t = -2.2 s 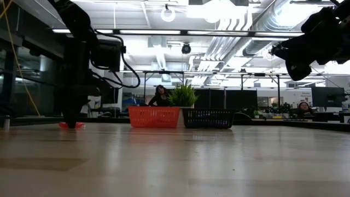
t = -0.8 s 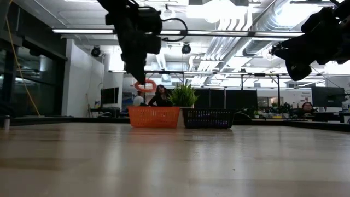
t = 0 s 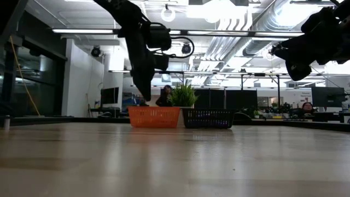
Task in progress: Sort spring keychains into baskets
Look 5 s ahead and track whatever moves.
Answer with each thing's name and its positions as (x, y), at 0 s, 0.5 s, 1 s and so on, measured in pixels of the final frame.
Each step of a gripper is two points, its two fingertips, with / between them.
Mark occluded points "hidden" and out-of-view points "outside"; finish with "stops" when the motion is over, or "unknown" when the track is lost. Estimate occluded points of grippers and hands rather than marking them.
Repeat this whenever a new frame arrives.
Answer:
purple spring keychain: hidden hidden hidden hidden hidden hidden hidden hidden (34, 114) (111, 84) (164, 82)
robot's left gripper: (147, 99)/(147, 99) (137, 100)/(138, 100) (98, 95)/(99, 95) (38, 104)/(37, 105) outside outside outside outside (14, 125)/(14, 125) (119, 81)/(118, 81) (163, 82)/(163, 82)

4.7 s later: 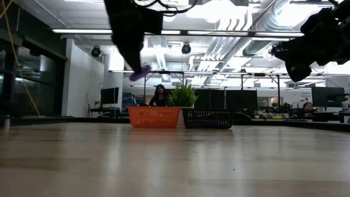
purple spring keychain: (141, 73) (179, 88) (201, 97) (203, 117) stops
robot's left gripper: (138, 76)/(138, 75) (176, 87)/(176, 87) (198, 92)/(199, 92) (196, 93)/(201, 92) (180, 86)/(183, 85) (149, 68)/(149, 67) (81, 89)/(77, 89) outside outside outside outside

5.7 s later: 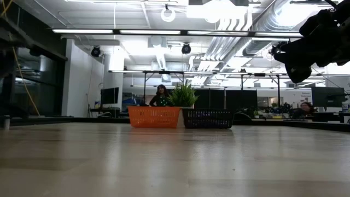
red spring keychain: hidden (27, 90) (84, 71) (118, 83) (139, 100) (157, 103) hidden hidden hidden hidden hidden
robot's left gripper: outside (10, 84)/(9, 84) (86, 71)/(86, 71) (118, 79)/(118, 79) (135, 96)/(136, 96) (152, 103)/(153, 103) (150, 105)/(154, 104) (143, 91)/(147, 91) (104, 80)/(107, 78) (47, 72)/(49, 67) outside

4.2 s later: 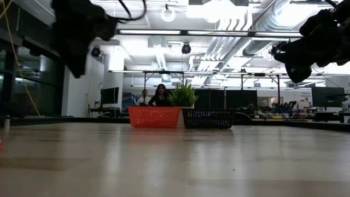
red spring keychain: (1, 143) (1, 143) (1, 143) (1, 143) (1, 143) (1, 145) (3, 146) (6, 148) (26, 140) (90, 77) (138, 66)
robot's left gripper: (79, 77)/(82, 75) (19, 69)/(20, 64) outside outside outside outside outside outside (8, 139)/(9, 139) (91, 57)/(91, 57) (134, 66)/(134, 66)

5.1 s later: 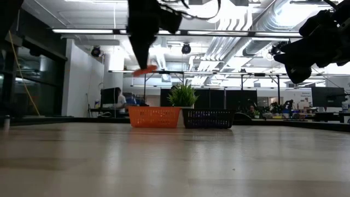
red spring keychain: (145, 70) (153, 83) (149, 99) hidden hidden hidden hidden hidden hidden hidden hidden
robot's left gripper: (141, 69)/(141, 69) (149, 81)/(149, 81) (148, 95)/(148, 95) (147, 98)/(147, 99) (145, 90)/(146, 90) (112, 77)/(117, 76) (1, 78)/(1, 77) outside outside outside outside

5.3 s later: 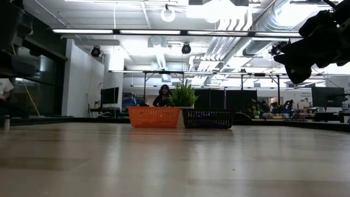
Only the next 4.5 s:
purple spring keychain: hidden hidden (32, 134) (106, 80) (177, 73) (196, 81) (208, 89) (208, 97) (208, 106) (208, 111)
robot's left gripper: outside outside (22, 126)/(21, 126) (97, 77)/(97, 77) (168, 73)/(168, 73) (193, 79)/(193, 79) (201, 82)/(201, 82) (197, 86)/(199, 85) (199, 85)/(204, 82) (219, 64)/(219, 63)

